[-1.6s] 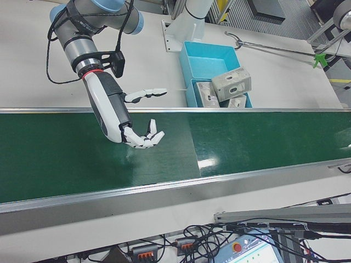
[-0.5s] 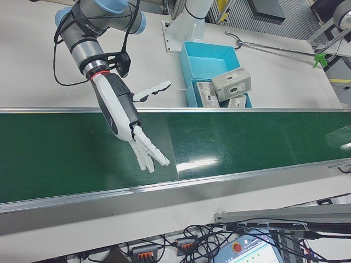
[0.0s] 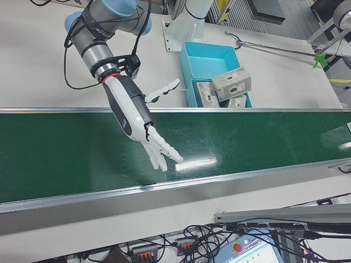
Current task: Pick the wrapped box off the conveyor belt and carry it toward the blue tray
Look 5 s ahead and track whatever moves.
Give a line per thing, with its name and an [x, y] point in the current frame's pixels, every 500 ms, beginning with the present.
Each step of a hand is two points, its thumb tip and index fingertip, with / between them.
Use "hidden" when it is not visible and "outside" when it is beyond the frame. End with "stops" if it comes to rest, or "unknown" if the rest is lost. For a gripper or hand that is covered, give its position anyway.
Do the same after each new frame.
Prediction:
plastic-wrapped white box: [350, 126] [350, 125] [350, 125] [350, 124] [349, 124] [348, 124] [343, 125] [338, 125] [332, 126] [327, 126] [322, 126]
white five-fingered robot hand: [179, 81]/[182, 160] [183, 79]/[188, 158] [187, 78]/[195, 155] [190, 77]/[200, 153] [191, 78]/[201, 153] [192, 78]/[202, 153] [195, 80]/[206, 151] [199, 82]/[209, 151] [202, 86]/[211, 153] [205, 90]/[213, 154] [206, 89]/[215, 156]

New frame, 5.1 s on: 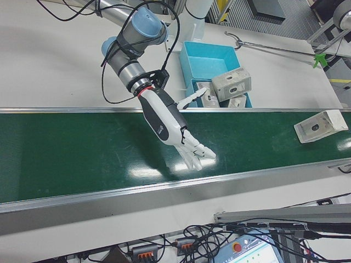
plastic-wrapped white box: [321, 126] [314, 126] [307, 127] [301, 127] [294, 127] [288, 127] [280, 128] [273, 128] [265, 128] [257, 128] [249, 129]
white five-fingered robot hand: [206, 89]/[216, 157] [206, 91]/[214, 158] [205, 92]/[212, 159] [205, 92]/[213, 159] [205, 92]/[213, 158] [205, 91]/[213, 158] [205, 91]/[213, 158] [204, 93]/[212, 158] [203, 94]/[210, 159] stops

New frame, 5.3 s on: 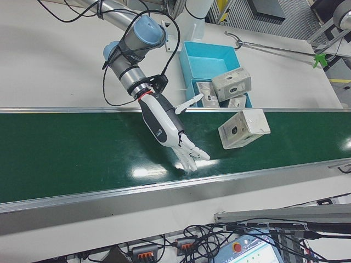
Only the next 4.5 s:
plastic-wrapped white box: [244, 129] [235, 129] [226, 129] [217, 129] [209, 128] [206, 124] [203, 121] [235, 89] [245, 81] [250, 77]
white five-fingered robot hand: [203, 95]/[209, 159] [203, 96]/[209, 159] [202, 96]/[209, 158] [202, 97]/[208, 159] [202, 98]/[208, 156] [205, 100]/[207, 148] [209, 102]/[206, 140] [242, 73]/[240, 109] [247, 65]/[254, 98] [248, 61]/[264, 91]

